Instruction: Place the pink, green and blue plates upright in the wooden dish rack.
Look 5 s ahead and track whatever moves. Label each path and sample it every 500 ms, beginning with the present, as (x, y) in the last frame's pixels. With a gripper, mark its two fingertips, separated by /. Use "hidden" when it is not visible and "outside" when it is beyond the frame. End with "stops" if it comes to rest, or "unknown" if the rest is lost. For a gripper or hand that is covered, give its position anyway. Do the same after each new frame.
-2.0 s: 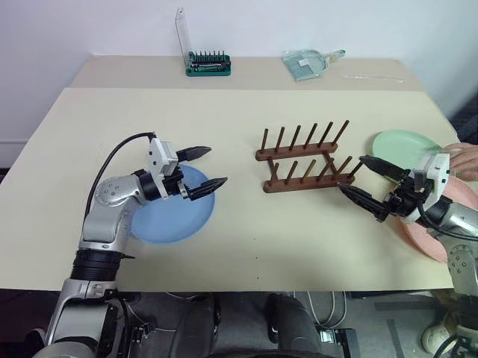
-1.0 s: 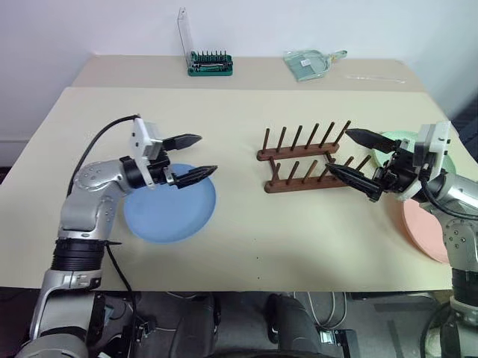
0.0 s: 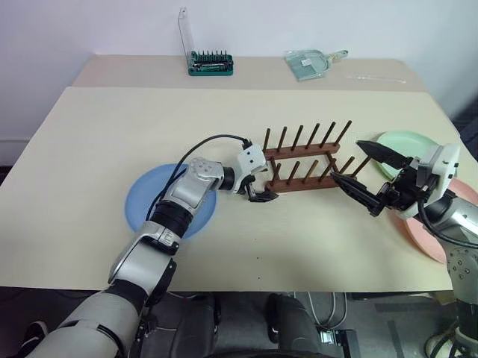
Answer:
wooden dish rack: (307, 160) (310, 168) (314, 175) (316, 177) (317, 175) (317, 175) (317, 174) (316, 166) (313, 150) stops
left gripper: (270, 169)/(279, 195) (272, 178)/(279, 200) (274, 186)/(280, 205) (275, 184)/(280, 204) (273, 161)/(277, 180) (279, 172)/(280, 175) (292, 211)/(292, 214) (284, 194)/(284, 197) (270, 174)/(269, 177) (262, 169)/(262, 172) (242, 136)/(243, 139)
right gripper: (356, 142)/(330, 173) (363, 138)/(336, 170) (370, 135)/(341, 166) (374, 133)/(344, 164) (365, 148)/(346, 169) (349, 184)/(347, 188) (341, 211)/(340, 213) (339, 194)/(337, 196) (334, 177)/(332, 179) (323, 180)/(323, 182) (285, 174)/(285, 176)

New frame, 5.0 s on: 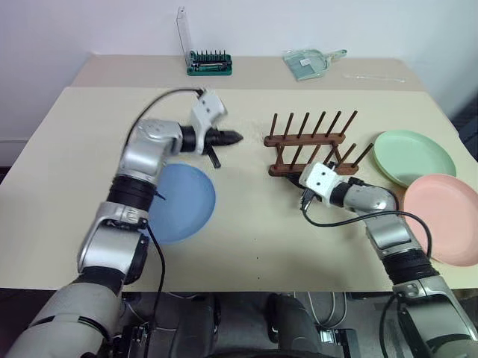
pink plate: (448, 220) (443, 216) (443, 216) (443, 216) (444, 217) (448, 220) (448, 220) (441, 213) (441, 109) (424, 71) (387, 78)
left gripper: (242, 136)/(243, 139) (230, 97)/(231, 100) (240, 95)/(241, 97) (243, 110)/(244, 114) (236, 122)/(239, 135) (233, 133)/(237, 171) (245, 137)/(246, 179) (245, 139)/(246, 180) (242, 131)/(244, 172) (236, 130)/(242, 170) (230, 134)/(238, 173)
right gripper: (285, 174)/(285, 176) (275, 167)/(274, 169) (302, 171)/(301, 174) (319, 172)/(317, 175) (333, 172)/(325, 181) (399, 176)/(373, 198) (424, 219)/(400, 235) (415, 230)/(409, 235) (438, 126)/(441, 130) (440, 74)/(442, 78) (408, 72)/(410, 76)

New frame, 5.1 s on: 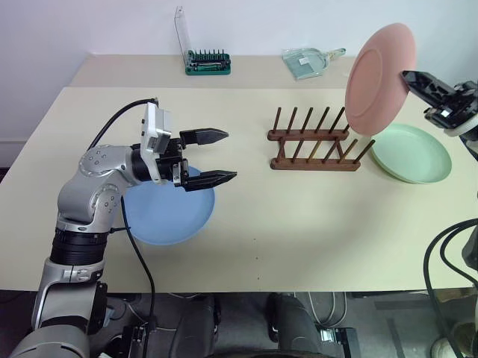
pink plate: (380, 79) (379, 95) (372, 116) (370, 120) (367, 119) (364, 119) (365, 119) (370, 119) stops
green plate: (412, 154) (412, 154) (412, 154) (412, 154) (409, 153) (409, 151) (420, 123) (420, 4) (351, 65) (350, 69) (352, 85)
left gripper: (229, 134)/(238, 174) (230, 132)/(238, 172) (231, 130)/(240, 170) (233, 130)/(241, 169) (240, 128)/(249, 168) (245, 137)/(255, 174) stops
right gripper: (401, 72)/(403, 75) (393, 86)/(395, 90) (376, 106)/(379, 109) (432, 58)/(413, 60) (433, 139)/(410, 147) (403, 155)/(380, 173) (404, 127)/(400, 134) (439, 0)/(436, 0) (366, 55)/(368, 57) (366, 56)/(369, 58) (364, 72)/(367, 75)

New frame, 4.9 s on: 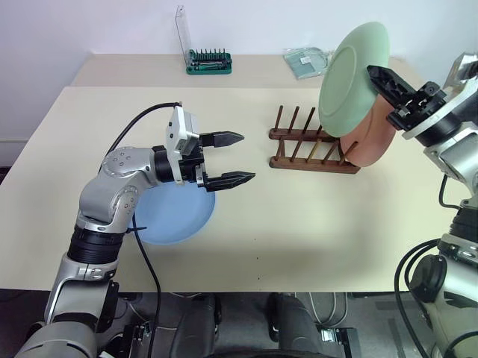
pink plate: (370, 119) (381, 121) (376, 120) (374, 120) stops
green plate: (354, 79) (342, 111) (337, 119) stops
blue plate: (169, 204) (169, 204) (169, 204) (169, 204) (169, 204) (169, 204) (187, 128) (210, 34) (247, 9) (265, 8) (279, 10)
left gripper: (244, 137)/(255, 175) (245, 139)/(256, 174) (237, 135)/(250, 165) (226, 131)/(240, 155) (136, 185)/(132, 189) (149, 200)/(141, 201) (157, 140)/(155, 142) (171, 63)/(173, 66) (201, 42)/(203, 46) (214, 34)/(216, 38) (232, 40)/(235, 45)
right gripper: (367, 66)/(370, 69) (352, 96)/(355, 98) (356, 82)/(353, 93) (364, 66)/(353, 88) (286, 145)/(285, 179) (286, 140)/(282, 174) (267, 103)/(255, 149) (245, 54)/(222, 117) (256, 55)/(246, 95) (253, 77)/(254, 83) (262, 68)/(264, 73)

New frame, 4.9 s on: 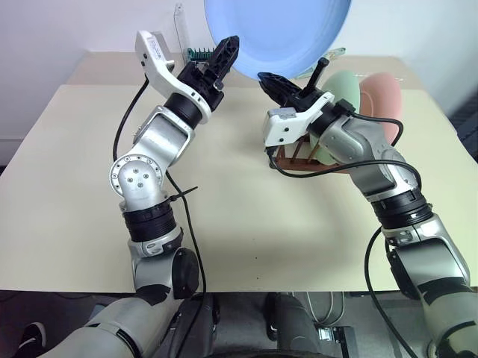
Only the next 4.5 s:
blue plate: (278, 9) (283, 16) (288, 24) (298, 43) (300, 73) (296, 92) (295, 105) (294, 110) (294, 114) (294, 114)
left gripper: (237, 36)/(238, 40) (213, 55)/(221, 69) (190, 74)/(203, 98) (179, 90)/(196, 120) (183, 94)/(200, 125) (183, 95)/(201, 126) (182, 94)/(201, 124) (183, 93)/(201, 124) (183, 92)/(202, 123) (187, 138)/(201, 171)
right gripper: (258, 74)/(259, 79) (280, 45)/(281, 49) (302, 17)/(303, 18) (318, 17)/(318, 19) (313, 51)/(312, 55) (305, 75)/(304, 78) (308, 76)/(304, 79) (325, 58)/(314, 61) (342, 40)/(323, 42) (335, 108)/(332, 148)

